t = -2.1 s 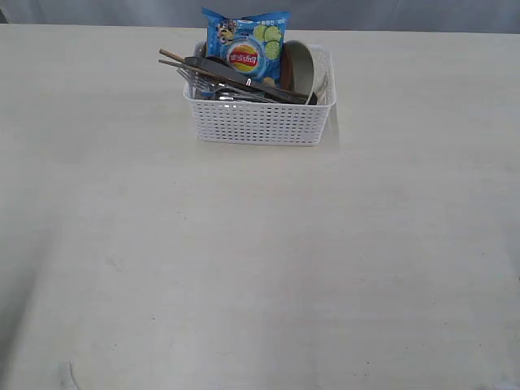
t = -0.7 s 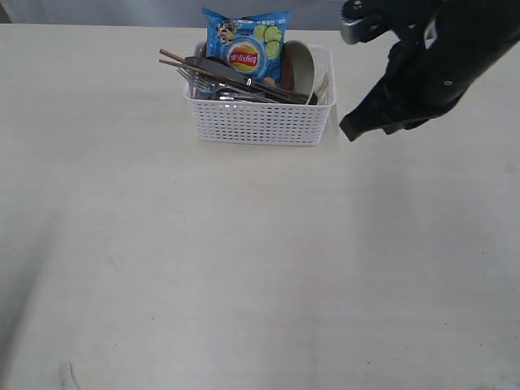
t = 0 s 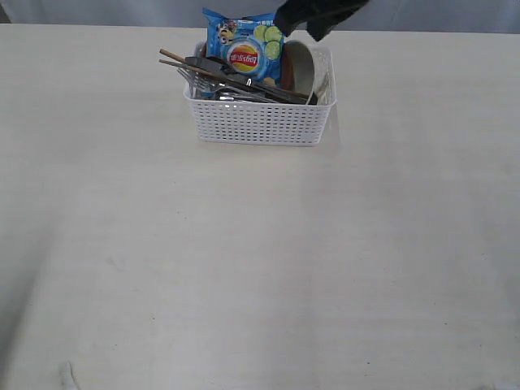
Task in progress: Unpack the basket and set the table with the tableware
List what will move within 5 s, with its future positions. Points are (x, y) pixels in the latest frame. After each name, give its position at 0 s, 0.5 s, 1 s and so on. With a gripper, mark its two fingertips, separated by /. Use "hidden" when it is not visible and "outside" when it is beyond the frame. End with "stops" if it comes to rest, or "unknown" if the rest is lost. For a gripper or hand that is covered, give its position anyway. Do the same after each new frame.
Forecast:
metal fork: (223, 88) (223, 88) (223, 88) (223, 88) (223, 88) (223, 88) (223, 88) (223, 88) (223, 88) (226, 82) (232, 68)
robot's right gripper: (317, 35)/(317, 35) (254, 77)/(265, 66) (249, 81)/(259, 70) (248, 90)/(257, 78) (246, 89)/(255, 78) (247, 76)/(247, 76) (236, 86)/(236, 86) (230, 80)/(233, 78) (224, 94)/(236, 80) (227, 98)/(232, 92) (224, 70)/(226, 68)

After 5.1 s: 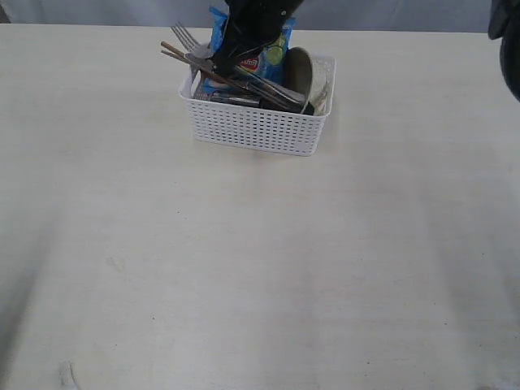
metal fork: (232, 67) (211, 47) (189, 100) (167, 153) (150, 196) (155, 199) (159, 202) stops
robot's right gripper: (223, 63)/(224, 61) (172, 33)/(174, 31) (113, 92)/(118, 92) (135, 174)/(139, 174) (154, 185)/(158, 185) (161, 193)/(165, 193) (160, 194)/(163, 194) (148, 195)/(171, 195) (125, 106)/(158, 95) (195, 53)/(219, 28) (242, 61)/(262, 39)

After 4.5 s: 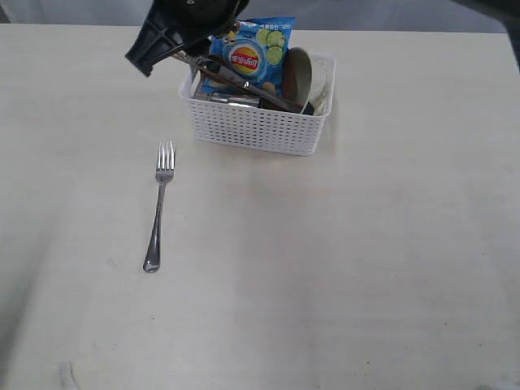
metal table knife: (244, 84) (244, 84) (244, 84) (244, 84) (244, 83) (246, 77) (245, 52) (158, 131) (108, 186) (118, 200) (128, 204)
robot's right gripper: (195, 53)/(219, 28) (242, 61)/(262, 39) (246, 90)/(261, 71) (233, 94)/(247, 75) (235, 93)/(248, 75) (243, 85)/(249, 77) (229, 43)/(237, 35) (69, 97)/(84, 98) (104, 176)/(108, 177) (117, 192)/(121, 193) (125, 192)/(130, 192)

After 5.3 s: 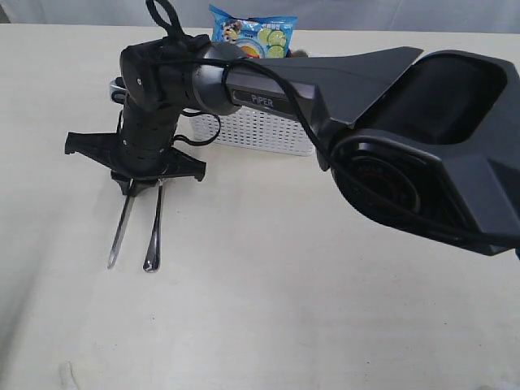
dark wooden spoon: hidden hidden (246, 85) (246, 85) (246, 85) (246, 85) (247, 84) (256, 68) (283, 14) (371, 27) (457, 96)
wooden chopstick: hidden hidden (226, 80) (226, 80) (226, 80) (226, 80) (226, 79) (240, 52) (269, 15) (343, 32) (452, 99)
blue chip bag: (249, 54) (249, 54) (249, 54) (249, 54) (249, 54) (249, 54) (249, 54) (262, 52) (256, 59) stops
robot's right gripper: (127, 191)/(132, 192) (115, 190)/(144, 195) (98, 159)/(132, 163) (147, 54)/(178, 37) (220, 31)/(245, 13) (209, 72)/(241, 50) (209, 89)/(240, 67) (234, 55)/(238, 52) outside outside (439, 60)/(446, 60)

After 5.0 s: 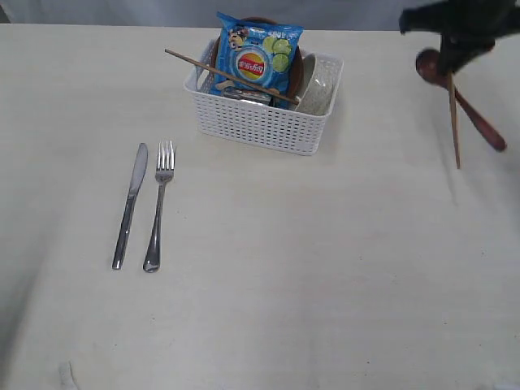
dark wooden spoon: (457, 96) (460, 164) (461, 177) stops
wooden chopstick: (452, 99) (446, 159) (429, 158) stops
wooden chopstick: (232, 76) (232, 76) (232, 76) (232, 76) (232, 76) (241, 37) (296, 46) (378, 106) (461, 165) (501, 179) (503, 184)
pale ceramic bowl: (313, 87) (313, 87) (313, 87) (313, 87) (313, 87) (306, 96) (301, 102) stops
robot's right gripper: (439, 60)/(446, 60) (436, 151)/(464, 155) (389, 20)/(421, 23) (211, 18)/(240, 4) (209, 74)/(230, 59) (222, 62)/(225, 60) outside (437, 114)/(441, 114) (453, 146)/(458, 146) outside (490, 168)/(500, 168)

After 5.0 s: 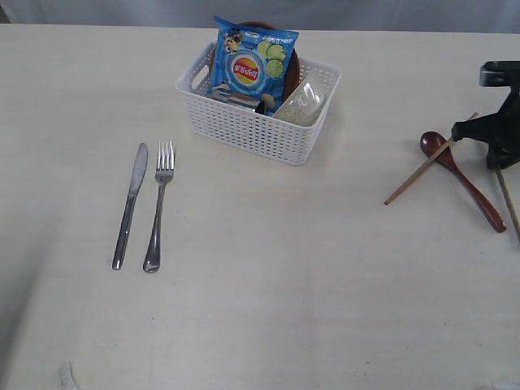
blue chip bag: (250, 64) (250, 64) (250, 64) (250, 64) (250, 64) (251, 64) (256, 50) (308, 18) (483, 93) (518, 118) (518, 118)
robot's right gripper: (490, 168)/(500, 168) (475, 155)/(504, 158) (412, 22)/(441, 26) outside (276, 24)/(313, 15) (265, 37)/(297, 23) (283, 27)/(283, 27) outside outside outside (513, 14)/outside

